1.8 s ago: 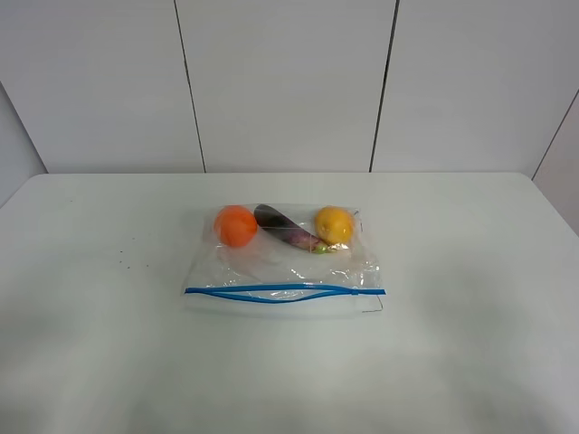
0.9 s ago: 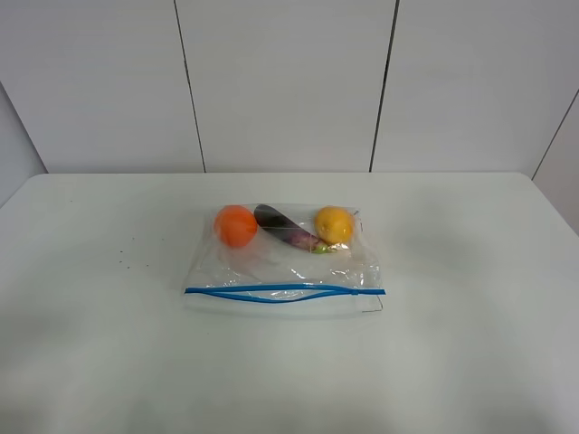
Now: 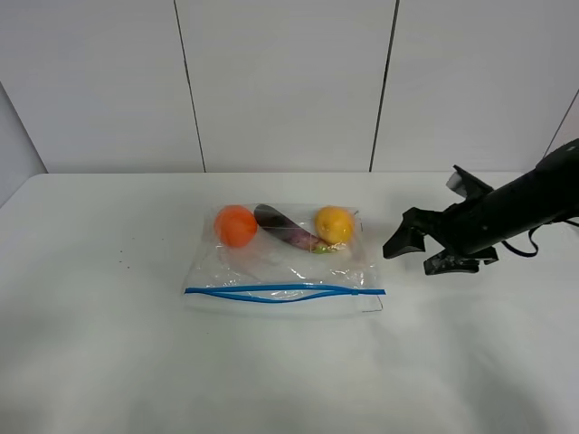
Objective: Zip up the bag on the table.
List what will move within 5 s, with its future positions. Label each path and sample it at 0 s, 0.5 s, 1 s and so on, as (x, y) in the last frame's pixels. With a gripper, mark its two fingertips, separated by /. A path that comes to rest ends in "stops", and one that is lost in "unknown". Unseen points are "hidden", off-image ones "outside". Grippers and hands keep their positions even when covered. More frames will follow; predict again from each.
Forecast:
clear zip bag with produce: (284, 252) (284, 252) (284, 252) (284, 252) (282, 251) (277, 245) (272, 238) stops
right gripper: (385, 258)/(425, 273) (357, 261)/(388, 279) (346, 266)/(369, 283) (347, 275)/(360, 286) (349, 279)/(355, 285) (345, 270)/(348, 275) (335, 260)/(338, 266) (331, 258)/(333, 263) stops

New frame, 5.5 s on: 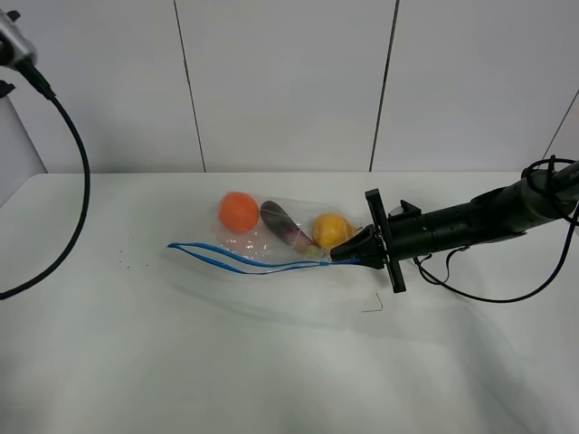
left gripper: outside (163, 57)/(181, 118) (241, 134)/(248, 189) (290, 191)/(294, 244) (319, 233)/(324, 285) (331, 233)/(337, 283) (336, 239)/(342, 276) (336, 253)/(339, 270) (336, 260)/(339, 269) (307, 257)/(309, 264) (267, 246)/(269, 253)

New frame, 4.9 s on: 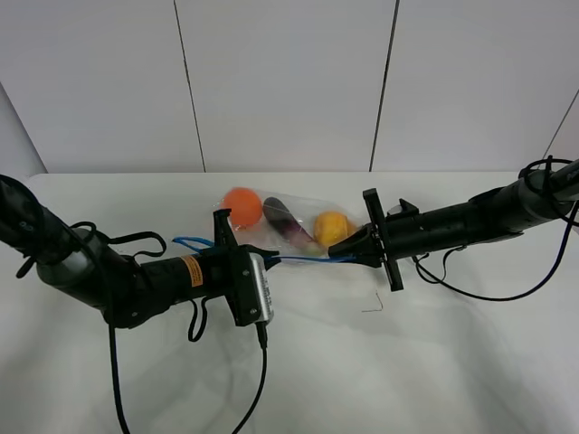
left gripper: (280, 252)/(281, 259) (228, 226)/(231, 233) (204, 220)/(207, 227) (183, 216)/(185, 223) (163, 216)/(160, 242) (144, 216)/(135, 263) (142, 215)/(141, 240) (130, 224)/(123, 230) (102, 242)/(70, 245) (82, 255)/(32, 257) outside

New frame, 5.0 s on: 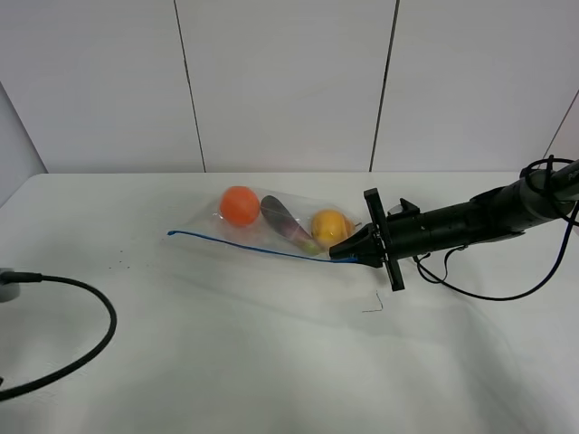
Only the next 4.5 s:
clear zip bag with produce: (271, 225) (271, 225) (271, 225) (272, 235) (274, 244) stops
right gripper: (329, 254)/(332, 259) (329, 254)/(332, 260) (329, 254)/(332, 260) (326, 247)/(342, 275) (328, 241)/(357, 284) (391, 222)/(442, 231) (434, 208)/(496, 212) (488, 281)/(568, 284) outside outside

